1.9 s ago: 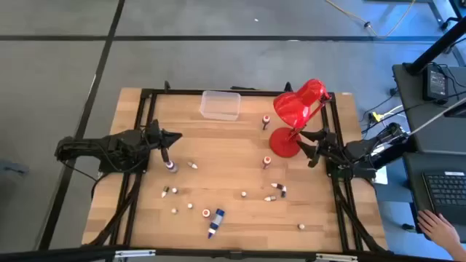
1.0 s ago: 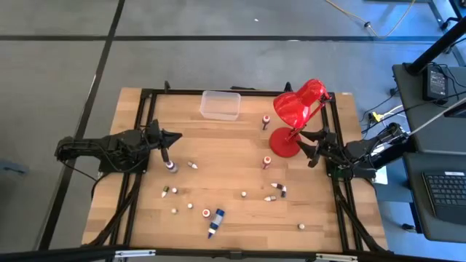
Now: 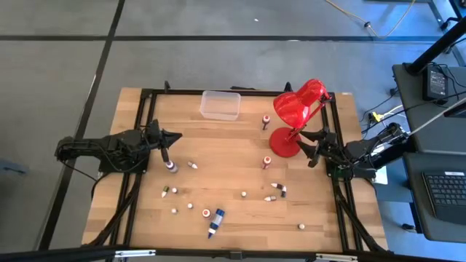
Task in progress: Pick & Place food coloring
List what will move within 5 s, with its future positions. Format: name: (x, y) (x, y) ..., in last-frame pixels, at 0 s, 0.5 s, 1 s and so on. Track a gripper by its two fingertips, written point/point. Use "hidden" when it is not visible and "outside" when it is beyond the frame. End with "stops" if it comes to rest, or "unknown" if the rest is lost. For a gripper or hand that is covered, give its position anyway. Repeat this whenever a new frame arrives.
robot's left gripper: (182, 135)/(183, 135) (182, 135)/(183, 135) (182, 135)/(183, 135) (182, 135)/(183, 135) (182, 135)/(183, 136) (183, 133)/(184, 137) (182, 132)/(183, 136) (182, 131)/(184, 140) (182, 133)/(183, 140) (174, 143)/(179, 149) (165, 155)/(173, 160)

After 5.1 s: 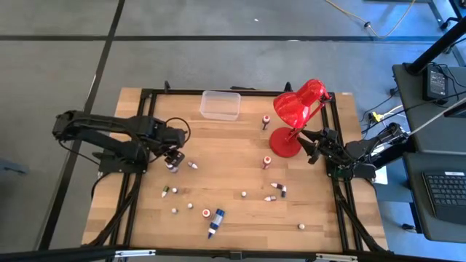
purple food coloring bottle: (171, 167) (171, 167) hidden hidden hidden (197, 130) (211, 99) hidden (204, 98) stops
robot's left gripper: (165, 155)/(173, 160) (165, 161)/(173, 165) (165, 162)/(173, 166) (167, 163)/(173, 166) (168, 163)/(172, 166) (191, 124)/(195, 127) (204, 93)/(208, 96) (205, 95)/(208, 98) (202, 93)/(205, 96) (201, 91)/(205, 95) (199, 79)/(204, 83)

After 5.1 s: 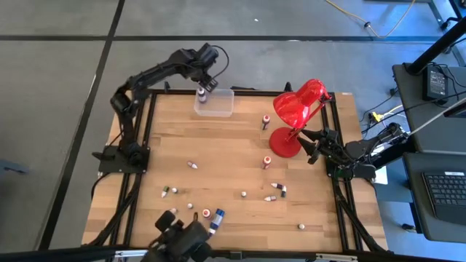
robot's left gripper: (199, 76)/(204, 80) (211, 93)/(213, 100) (226, 146)/(222, 157) (239, 183)/(234, 199) (218, 204)/(217, 219) (211, 207)/(212, 220) (207, 205)/(209, 218) stops

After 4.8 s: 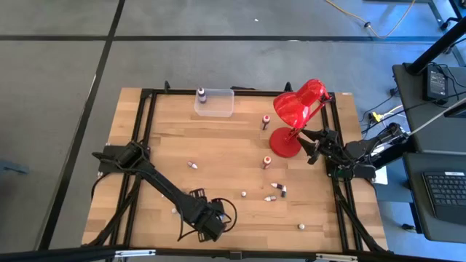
robot's left gripper: (204, 209)/(207, 221) (206, 208)/(208, 218) (206, 208)/(208, 215) (210, 156)/(213, 162) (209, 102)/(213, 107) (210, 95)/(215, 99) (209, 92)/(214, 97) stops

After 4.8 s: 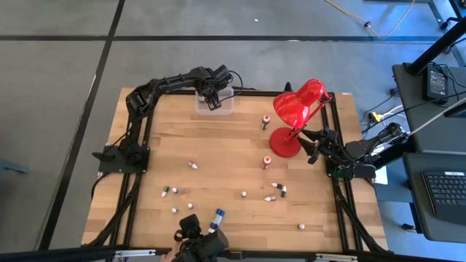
robot's left gripper: (207, 91)/(210, 97) (206, 89)/(210, 97) (204, 85)/(207, 94) (206, 83)/(210, 92) (225, 98)/(230, 105) (227, 149)/(231, 159) (187, 169)/(194, 177) (192, 165)/(195, 175) (192, 163)/(193, 173) (194, 162)/(193, 171) (190, 161)/(189, 170)

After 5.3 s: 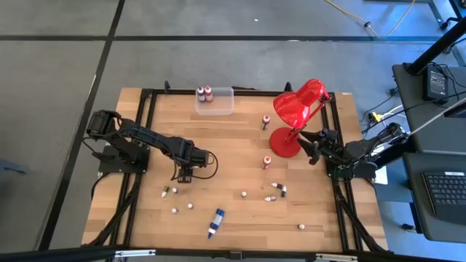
robot's left gripper: (190, 161)/(189, 170) (191, 161)/(190, 170) (190, 165)/(190, 170) (191, 165)/(190, 168) (208, 132)/(209, 135) (204, 102)/(206, 104) (204, 106)/(206, 108) (205, 107)/(207, 110) (205, 107)/(207, 110) (206, 103)/(209, 107) (230, 124)/(231, 129)

